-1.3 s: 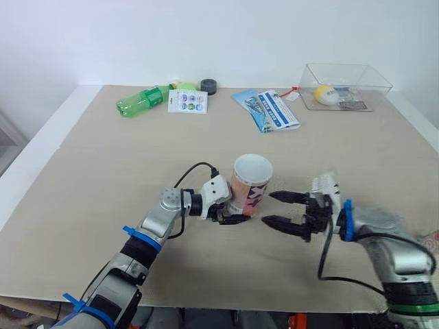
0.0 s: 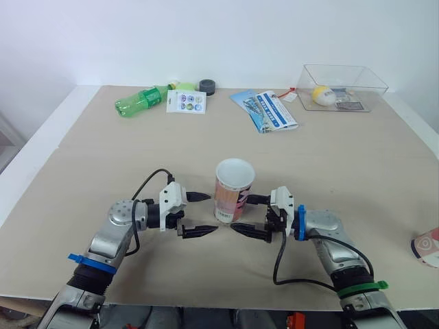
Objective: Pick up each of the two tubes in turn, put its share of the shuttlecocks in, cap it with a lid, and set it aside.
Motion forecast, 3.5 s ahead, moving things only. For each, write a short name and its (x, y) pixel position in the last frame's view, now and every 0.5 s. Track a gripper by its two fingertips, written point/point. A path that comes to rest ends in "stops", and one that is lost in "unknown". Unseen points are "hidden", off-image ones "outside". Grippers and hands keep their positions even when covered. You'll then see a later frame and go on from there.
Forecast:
pink patterned shuttlecock tube: (232, 191) (227, 193) (223, 194) (219, 193) (216, 194) (218, 193) (332, 161) (372, 166)
left gripper: (211, 197)/(219, 227) (211, 197)/(220, 227) (207, 199)/(217, 229) (204, 199)/(214, 228) (201, 198)/(211, 227) (203, 196)/(213, 225) (217, 197)/(224, 229) (223, 198)/(229, 232)
right gripper: (235, 197)/(230, 225) (229, 196)/(222, 225) (223, 196)/(215, 226) (219, 197)/(211, 225) (217, 199)/(209, 223) (219, 199)/(211, 223) (328, 170)/(304, 179) (365, 175)/(338, 179)

